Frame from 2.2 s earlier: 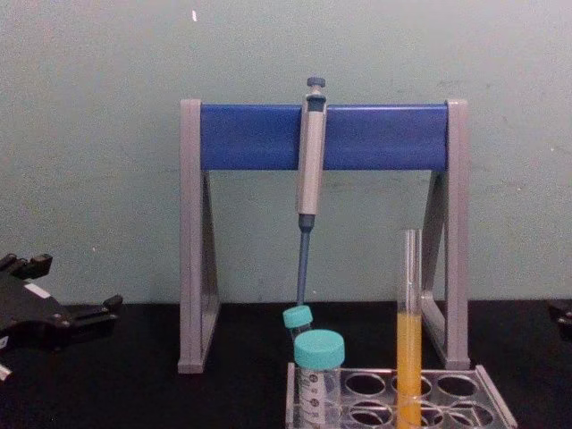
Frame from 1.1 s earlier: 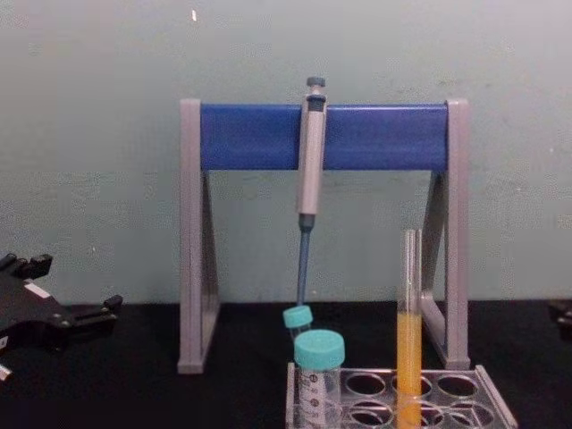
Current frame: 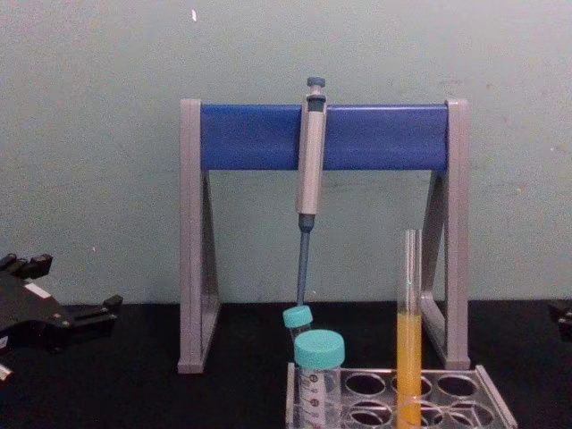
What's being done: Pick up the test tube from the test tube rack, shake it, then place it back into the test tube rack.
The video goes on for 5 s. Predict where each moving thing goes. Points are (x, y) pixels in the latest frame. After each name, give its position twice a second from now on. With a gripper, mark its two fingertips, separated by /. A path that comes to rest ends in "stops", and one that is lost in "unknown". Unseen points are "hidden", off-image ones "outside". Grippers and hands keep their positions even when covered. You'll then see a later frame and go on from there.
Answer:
robot's right gripper: (558, 308)/outside (558, 308)/outside (561, 309)/outside (545, 320)/outside (488, 327)/(549, 303) (433, 324)/(486, 308) (391, 311)/(440, 298) (369, 318)/(417, 303) (368, 322)/(416, 306) (377, 317)/(406, 308) (390, 314)/(401, 311)

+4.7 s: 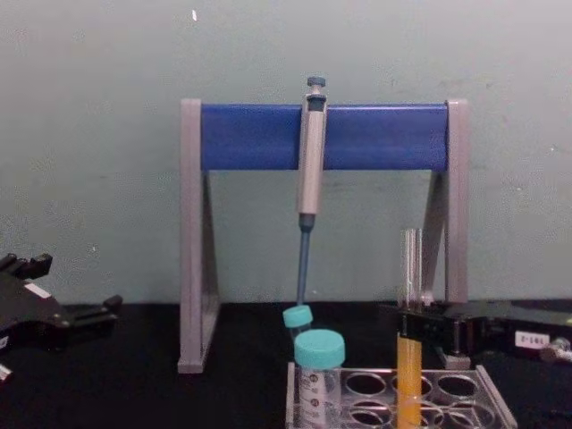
glass test tube with orange liquid: (409, 342) (407, 342) (407, 332) (410, 284) (414, 236) (434, 203) (460, 232) (416, 217) (437, 205) (441, 235) (418, 238)
robot's right gripper: (383, 316)/(403, 309) (390, 314)/(401, 311) (390, 305)/(401, 301) (398, 271)/(411, 264) (402, 197)/(415, 191) (419, 181)/(432, 176) (445, 219)/(458, 212) (397, 183)/(410, 179) (429, 178)/(444, 174) (464, 210)/(478, 205) (386, 221)/(399, 216)

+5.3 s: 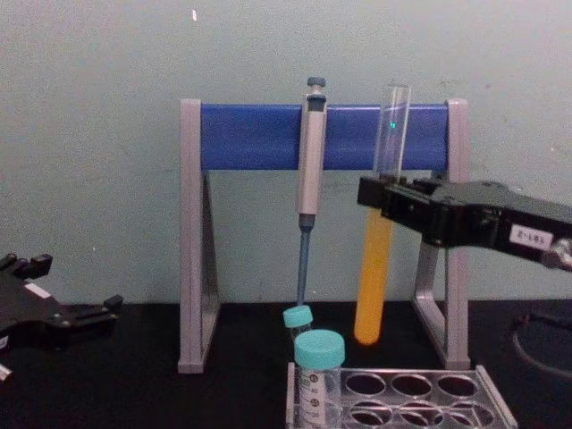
glass test tube with orange liquid: (381, 214) (421, 205) (431, 205) (449, 212) (453, 239) (400, 220) (422, 210) (426, 208) (425, 207) (424, 218) (421, 243)
robot's right gripper: (366, 187)/(380, 183) (407, 181)/(421, 177) (413, 181)/(426, 177) (443, 185)/(457, 181) (433, 222)/(446, 216) (379, 185)/(392, 182) (410, 185)/(424, 182) (413, 185)/(427, 181) (411, 182)/(425, 178) (411, 185)/(425, 181) (405, 224)/(418, 219)

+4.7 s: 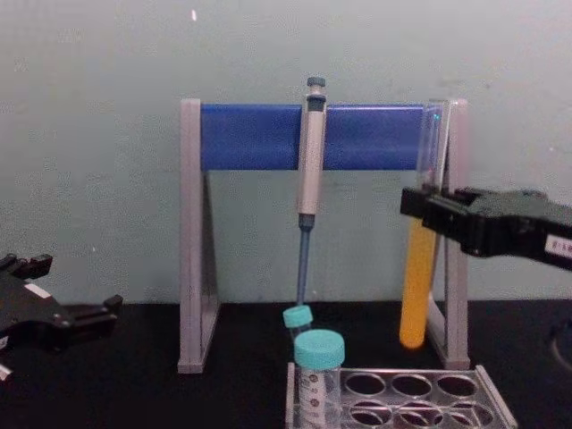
glass test tube with orange liquid: (424, 224) (420, 256) (419, 272) (418, 297) (417, 320) (416, 336) (415, 342) (409, 342) (404, 342) stops
robot's right gripper: (409, 201)/(422, 197) (404, 231)/(418, 225) (403, 245)/(417, 239) (402, 271)/(415, 264) (400, 295)/(413, 288) (401, 314)/(414, 307) (399, 321)/(412, 314) (394, 322)/(414, 311) (378, 329)/(427, 304) (390, 325)/(447, 295) (513, 314)/outside

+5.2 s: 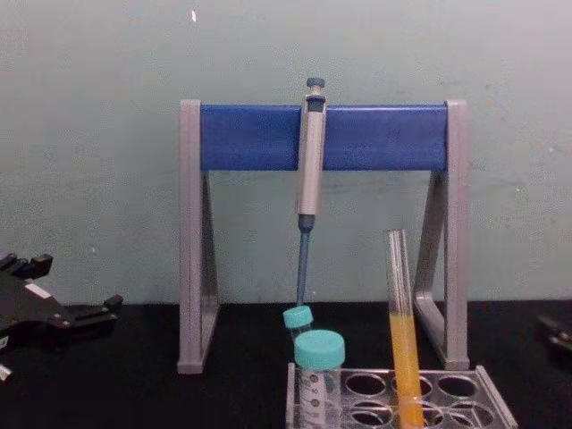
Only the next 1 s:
robot's right gripper: (542, 330)/outside (530, 400)/outside (528, 404)/outside

